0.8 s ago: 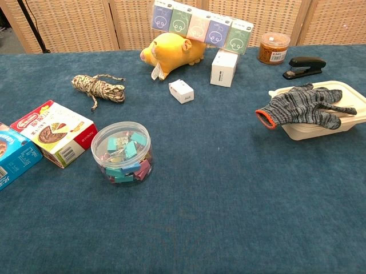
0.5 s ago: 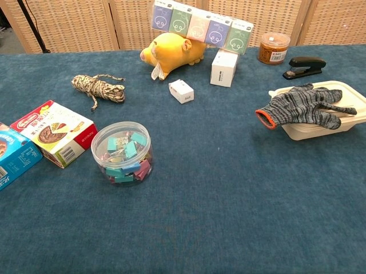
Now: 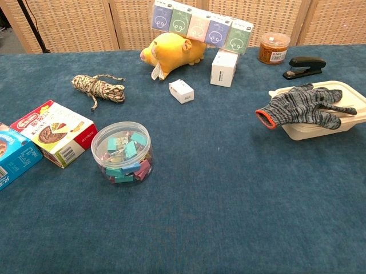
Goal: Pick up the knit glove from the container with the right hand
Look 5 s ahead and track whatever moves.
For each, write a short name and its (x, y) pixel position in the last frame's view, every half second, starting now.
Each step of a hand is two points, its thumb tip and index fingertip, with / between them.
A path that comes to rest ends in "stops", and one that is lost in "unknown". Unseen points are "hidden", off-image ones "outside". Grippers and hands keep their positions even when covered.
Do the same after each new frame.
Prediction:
grey knit glove with orange cuff: (305, 107) (305, 107) (305, 107) (305, 107) (303, 105) (307, 106) (311, 109) (310, 109) (287, 93) (252, 85) (230, 79)
left robot hand: outside outside outside outside outside outside outside outside outside (0, 140)/(55, 46) (8, 148)/(105, 58)
right robot hand: outside (339, 120)/(289, 52) (304, 127)/(264, 71) (297, 126)/(262, 81) (292, 122)/(267, 92) (290, 118)/(273, 100) (289, 114)/(278, 103) (286, 107)/(278, 98) (268, 87)/(260, 78) (234, 75)/(226, 64) (213, 68)/(206, 56)

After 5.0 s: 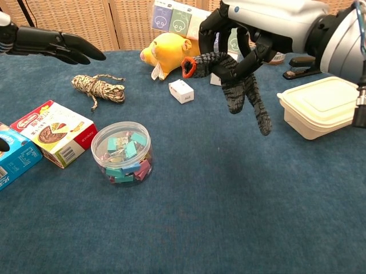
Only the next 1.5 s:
grey knit glove with orange cuff: (230, 79) (216, 82) (207, 82) (209, 78)
left robot hand: (8, 148)/(105, 58) (46, 147)/(131, 67) (66, 147)/(151, 66) (73, 149)/(156, 65)
right robot hand: (213, 68)/(206, 56) (198, 70)/(192, 55) (189, 69)/(184, 54) (191, 64)/(186, 49)

